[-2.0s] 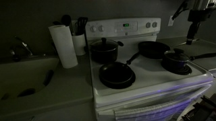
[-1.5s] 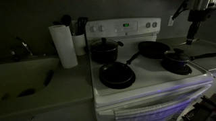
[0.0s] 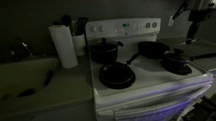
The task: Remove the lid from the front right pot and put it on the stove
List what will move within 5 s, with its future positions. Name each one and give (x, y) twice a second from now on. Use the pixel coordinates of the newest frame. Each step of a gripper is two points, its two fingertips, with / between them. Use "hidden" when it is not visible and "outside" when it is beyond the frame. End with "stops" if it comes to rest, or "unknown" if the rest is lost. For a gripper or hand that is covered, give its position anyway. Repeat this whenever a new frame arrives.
robot gripper: (188, 44)/(187, 42) (182, 39)/(181, 37) (181, 39)/(181, 37) (183, 45)/(182, 41) (181, 48)/(181, 44) (179, 46)/(180, 42) (179, 43)/(179, 40) (176, 44)/(176, 42) (174, 46)/(175, 44) (177, 50)/(175, 48) (178, 52)/(175, 49)

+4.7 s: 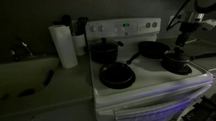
small glass pot lid with black knob: (177, 55) (177, 55) (177, 55) (177, 55) (178, 55) (177, 53) (174, 51) (167, 51) (159, 52) (156, 57) (154, 62)
robot gripper: (178, 51)/(175, 49) (178, 52)/(175, 50) (178, 53)/(175, 50) (178, 53)/(175, 51) (178, 53)/(176, 50) (177, 51)/(176, 48) (174, 49)/(173, 47) (167, 49)/(166, 46) (160, 50)/(159, 47) (157, 55)/(156, 52) (154, 60)/(153, 57)

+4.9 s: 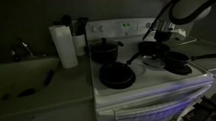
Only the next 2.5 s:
small glass pot lid with black knob: (154, 61) (153, 68) (154, 68) (155, 68) (155, 66) (153, 65)
robot gripper: (155, 59)/(153, 56) (154, 65)/(152, 62) (155, 66)/(152, 63) (156, 66)/(153, 61) (157, 64)/(153, 58) (158, 54)/(155, 51)

